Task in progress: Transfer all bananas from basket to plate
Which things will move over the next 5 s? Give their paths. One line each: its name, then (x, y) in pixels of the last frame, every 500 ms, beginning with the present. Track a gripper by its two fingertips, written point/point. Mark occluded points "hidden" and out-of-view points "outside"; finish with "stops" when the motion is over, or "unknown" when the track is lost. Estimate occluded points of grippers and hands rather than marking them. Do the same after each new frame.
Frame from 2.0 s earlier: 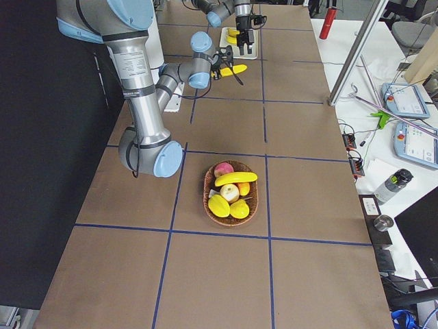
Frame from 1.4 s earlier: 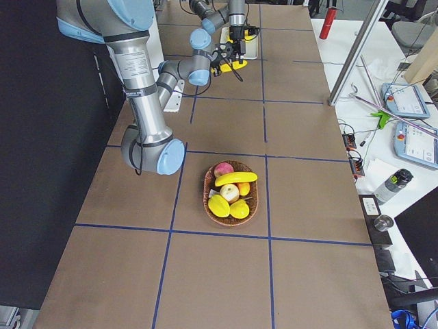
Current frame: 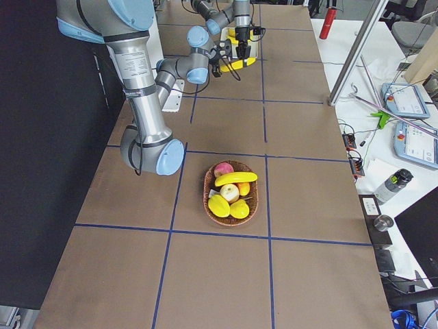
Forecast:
yellow banana: (239, 65) (246, 56) (244, 50) (241, 45) stops
robot's left gripper: (243, 67)/(245, 67) (252, 58)/(254, 60) (247, 43)/(248, 45) (244, 41)/(245, 44) (244, 39)/(246, 44) (245, 36)/(248, 43) stops
robot's right gripper: (219, 57)/(220, 74) (216, 59)/(217, 76) (216, 63)/(217, 80) (217, 63)/(218, 81) (220, 66)/(220, 84) (225, 81)/(225, 98) (222, 121)/(224, 139) (222, 154)/(224, 172) (226, 166)/(228, 184) (228, 171)/(230, 187) (228, 173)/(230, 188)

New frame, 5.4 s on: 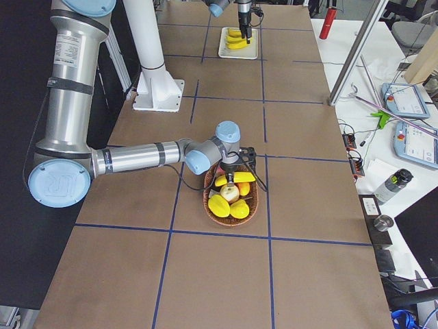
yellow banana: (236, 178) (237, 171) (239, 162) (247, 130) (241, 100) (234, 70) (233, 64) (232, 60) (231, 60) (231, 60) (239, 62)
robot's left gripper: (245, 38)/(250, 43) (245, 38)/(250, 43) (246, 39)/(251, 43) (246, 43)/(252, 47) (245, 46)/(251, 48) (244, 48)/(249, 46) (237, 54)/(241, 51) (234, 61)/(238, 58) (229, 65)/(231, 64) (229, 66)/(230, 65) (235, 66)/(236, 65)
robot's right gripper: (229, 172)/(230, 186) (229, 171)/(230, 179) (230, 161)/(232, 169) (239, 129)/(240, 137) (238, 86)/(238, 93) (225, 68)/(225, 75) (221, 62)/(222, 70) (221, 57)/(221, 64) (220, 57)/(221, 64) (220, 56)/(221, 66) (217, 49)/(220, 67)

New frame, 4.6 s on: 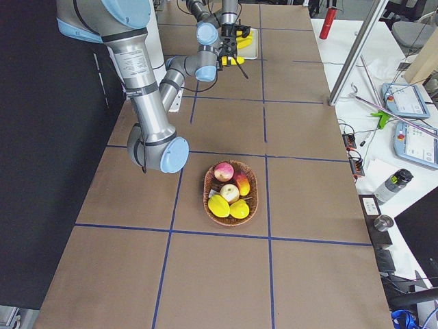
yellow banana: (231, 60) (242, 62) (248, 62) (246, 56) (243, 50) (241, 46) (241, 48) stops
robot's left gripper: (229, 66)/(230, 65) (239, 66)/(241, 65) (255, 63)/(257, 64) (254, 47)/(255, 50) (247, 46)/(249, 49) (245, 46)/(246, 49) (244, 43)/(247, 50) (245, 37)/(248, 45) (250, 26)/(252, 33) (256, 12)/(258, 19) outside/(260, 0)
robot's right gripper: (220, 54)/(221, 67) (217, 49)/(219, 67) (212, 50)/(214, 69) (215, 58)/(217, 77) (222, 64)/(223, 83) (230, 70)/(230, 89) (236, 76)/(236, 95) (248, 95)/(250, 114) (253, 134)/(260, 154) (247, 171)/(256, 193) (243, 178)/(250, 200)

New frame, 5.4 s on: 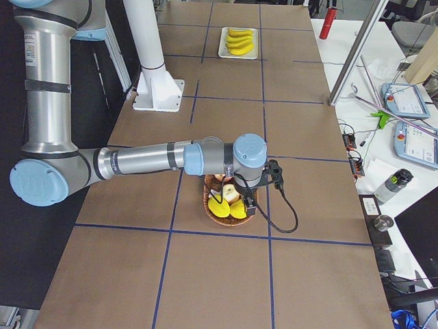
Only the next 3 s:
robot's right gripper: (242, 186)/(248, 209) (240, 193)/(244, 217) (235, 204)/(237, 229) (234, 212)/(235, 238) stops

